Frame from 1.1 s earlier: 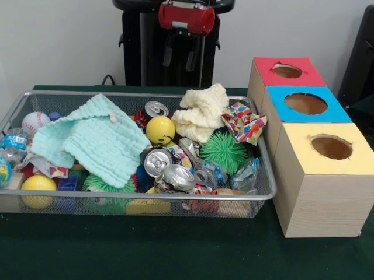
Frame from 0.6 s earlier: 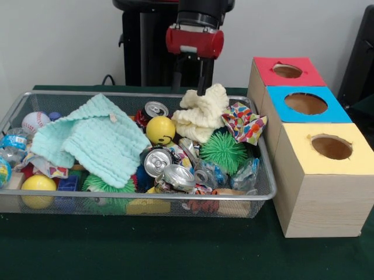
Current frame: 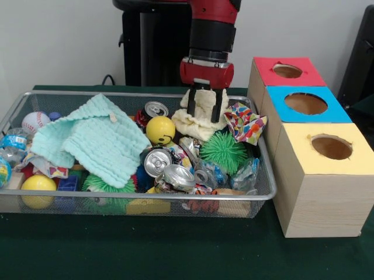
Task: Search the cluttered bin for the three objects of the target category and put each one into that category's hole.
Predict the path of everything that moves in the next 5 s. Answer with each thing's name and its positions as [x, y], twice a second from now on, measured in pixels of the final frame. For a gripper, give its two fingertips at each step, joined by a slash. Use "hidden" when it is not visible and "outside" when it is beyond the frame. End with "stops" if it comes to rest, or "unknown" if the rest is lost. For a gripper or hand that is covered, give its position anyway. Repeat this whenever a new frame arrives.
cream cloth: [200, 114] [200, 112] [199, 112] [196, 109] [176, 97] [141, 107] [133, 107] [128, 110] [125, 111] stops
gripper: [209, 120]/[191, 116] [203, 125]/[186, 120] [193, 126]/[193, 126] [185, 118]/[185, 118] [157, 98]/[157, 98] [122, 86]/[122, 86] [103, 89]/[103, 89] [87, 96]/[86, 96] [92, 102]/[75, 96] [111, 95]/[93, 90] [171, 73]/[152, 67]

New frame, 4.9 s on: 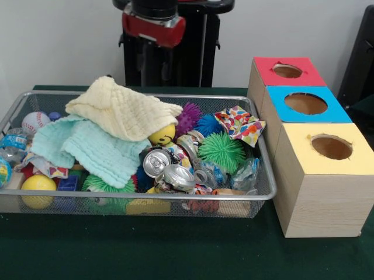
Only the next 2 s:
gripper: [155, 78]/[136, 72] [200, 74]/[182, 68] [202, 98]/[187, 92] [199, 100]/[187, 94] [202, 87]/[191, 81]

